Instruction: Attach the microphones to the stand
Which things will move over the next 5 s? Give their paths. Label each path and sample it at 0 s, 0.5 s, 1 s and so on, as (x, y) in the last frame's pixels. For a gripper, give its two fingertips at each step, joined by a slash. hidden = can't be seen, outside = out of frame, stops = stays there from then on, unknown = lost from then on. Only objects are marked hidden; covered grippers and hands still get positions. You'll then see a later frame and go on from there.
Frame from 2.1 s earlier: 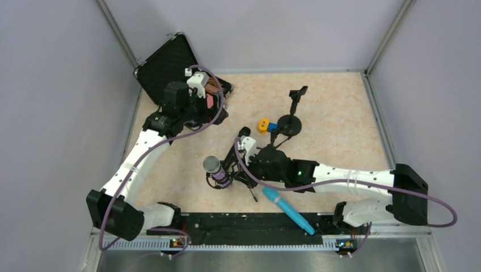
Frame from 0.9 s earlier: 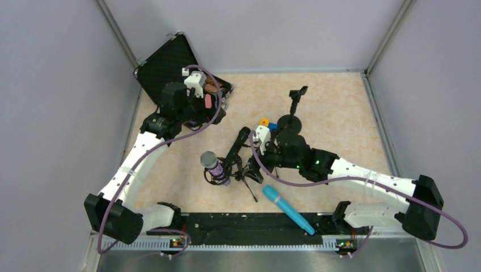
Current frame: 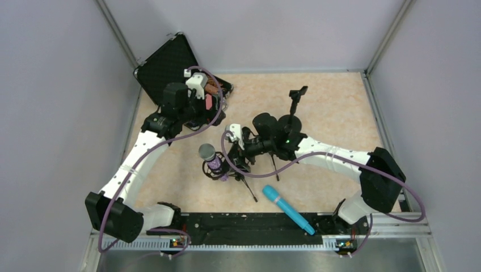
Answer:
purple glitter microphone: (213, 162) (212, 157) (213, 150) (213, 142) (213, 131) (213, 120) (210, 111) (206, 96) (212, 61) (241, 39) (260, 28)
black tripod stand with shock mount: (230, 175) (228, 174) (228, 170) (226, 166) (225, 159) (224, 153) (222, 146) (220, 134) (223, 102) (247, 81) (263, 70)
robot's left gripper: (204, 111)/(224, 115) (202, 112)/(222, 115) (200, 111)/(220, 114) (197, 111)/(218, 114) (193, 112)/(215, 113) (185, 110)/(208, 110) (174, 101)/(197, 98) (145, 102)/(172, 96) (145, 111)/(171, 105) (150, 110)/(176, 105) (153, 110)/(179, 106)
robot's right gripper: (229, 170)/(228, 155) (227, 167)/(227, 159) (227, 159)/(228, 151) (226, 154)/(227, 146) (223, 142)/(224, 133) (226, 135)/(228, 126) (225, 132)/(227, 122) (218, 113)/(221, 105) (215, 75)/(221, 69) (237, 47)/(244, 44) (261, 41)/(269, 39)

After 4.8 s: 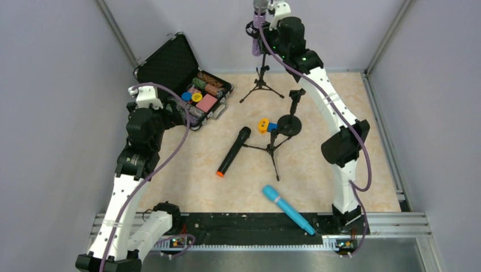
purple glitter microphone: (259, 26) (263, 33) (264, 35) (263, 34) (261, 37) (257, 56) (256, 61) stops
black tripod stand with shock mount: (262, 68) (266, 72) (267, 74) (266, 73) (266, 74) (265, 80) stops
robot's left gripper: (152, 110)/(178, 106) (154, 109)/(180, 106) (154, 109)/(180, 106) (154, 109)/(180, 106) (154, 109)/(180, 106) (154, 109)/(180, 106) (156, 109)/(182, 107) (172, 110)/(195, 111) (191, 111)/(211, 114) (220, 123)/(239, 128) (251, 127)/(264, 139)
robot's right gripper: (257, 41)/(265, 39) (261, 47)/(268, 45) (262, 49)/(269, 48) (261, 48)/(268, 47) (258, 46)/(271, 43) (257, 47)/(273, 44) (257, 57)/(277, 53) (271, 74)/(293, 68) (280, 122)/(299, 117) (281, 143)/(298, 139) (282, 141)/(297, 137)

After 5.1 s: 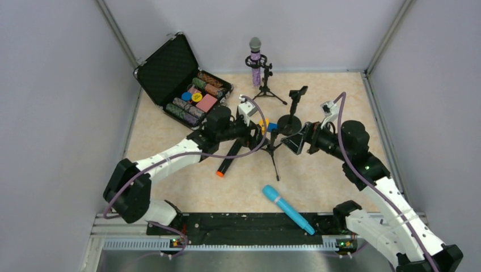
blue microphone: (289, 210) (289, 210) (289, 210) (289, 210) (289, 210) (289, 210) (289, 210) (289, 210) (289, 210) (284, 210) (273, 210)
robot's left gripper: (257, 127)/(269, 140) (270, 131)/(280, 146) (277, 131)/(283, 140) (275, 130)/(280, 137) (269, 133)/(278, 145) (260, 134)/(273, 149) (247, 132)/(264, 145) (239, 139)/(256, 144) (224, 132)/(241, 131) (214, 129)/(231, 129) (208, 129)/(226, 129)
robot's right gripper: (282, 139)/(297, 134) (282, 140)/(296, 134) (282, 140)/(296, 134) (281, 140)/(295, 135) (281, 141)/(295, 135) (279, 143)/(293, 136) (275, 154)/(288, 149) (268, 178)/(284, 170) (264, 202)/(280, 189) (265, 202)/(272, 195) (249, 203)/(256, 195)

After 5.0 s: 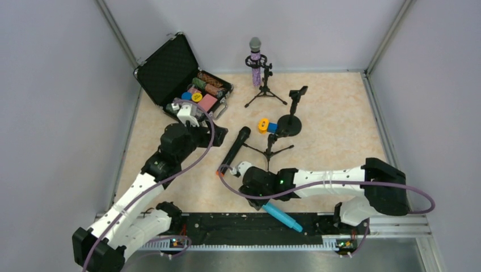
blue microphone: (275, 212) (244, 184) (258, 147) (260, 139) (258, 134) (258, 131) (259, 134) (260, 135) (262, 136) (273, 134) (302, 126)
robot's left gripper: (209, 129)/(226, 129) (207, 129)/(225, 129) (232, 133)/(243, 140) (262, 148)/(267, 161) (264, 152)/(266, 157) (259, 147)/(262, 153) (261, 150)/(263, 156) (262, 152)/(264, 157) (261, 149)/(265, 158) (255, 136)/(264, 145) (258, 126)/(271, 135)
robot's right gripper: (251, 203)/(258, 195) (228, 175)/(233, 167) (251, 128)/(258, 124) (257, 117)/(265, 114) (258, 115)/(266, 113) (258, 125)/(271, 116) (255, 137)/(259, 126) (253, 130)/(253, 127) (253, 130)/(255, 127) (266, 128)/(270, 124) (296, 120)/(302, 117)

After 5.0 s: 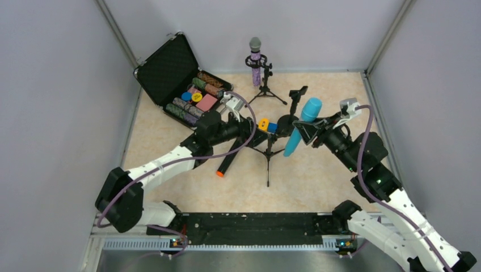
black tripod stand with ring clip: (268, 156) (268, 156) (270, 160) (271, 163) (270, 167) stops
blue microphone: (302, 126) (313, 125) (311, 124) (309, 124) (306, 122) (304, 122) (299, 122) (292, 123) stops
robot's left gripper: (258, 126)/(270, 135) (272, 131)/(280, 142) (279, 133)/(283, 140) (276, 145)/(280, 152) (273, 151)/(276, 160) (264, 151)/(272, 170) (258, 142)/(268, 161) (258, 142)/(269, 160) stops
robot's right gripper: (296, 120)/(302, 117) (305, 119)/(313, 117) (304, 118)/(312, 116) (302, 118)/(309, 115) (298, 117)/(305, 114) (297, 116)/(304, 113) (291, 117)/(297, 112) (285, 117)/(291, 113) (283, 120)/(289, 115) (282, 121)/(288, 117) (281, 123)/(287, 118)

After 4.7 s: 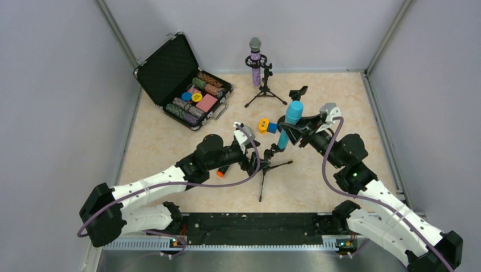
robot's left gripper: (260, 145)/(271, 162) (262, 144)/(272, 161) (263, 143)/(273, 160) (263, 143)/(273, 160) (259, 139)/(271, 156) (258, 136)/(269, 152) (260, 134)/(268, 151) (265, 141)/(271, 160) (271, 141)/(277, 159) (275, 143)/(278, 153) (273, 142)/(276, 150)
robot's right gripper: (281, 122)/(287, 117) (281, 123)/(286, 118) (281, 125)/(287, 120) (282, 125)/(287, 120) (283, 125)/(288, 121) (280, 127)/(288, 121) (276, 148)/(291, 136) (278, 152)/(291, 142) (279, 154)/(292, 143) stops

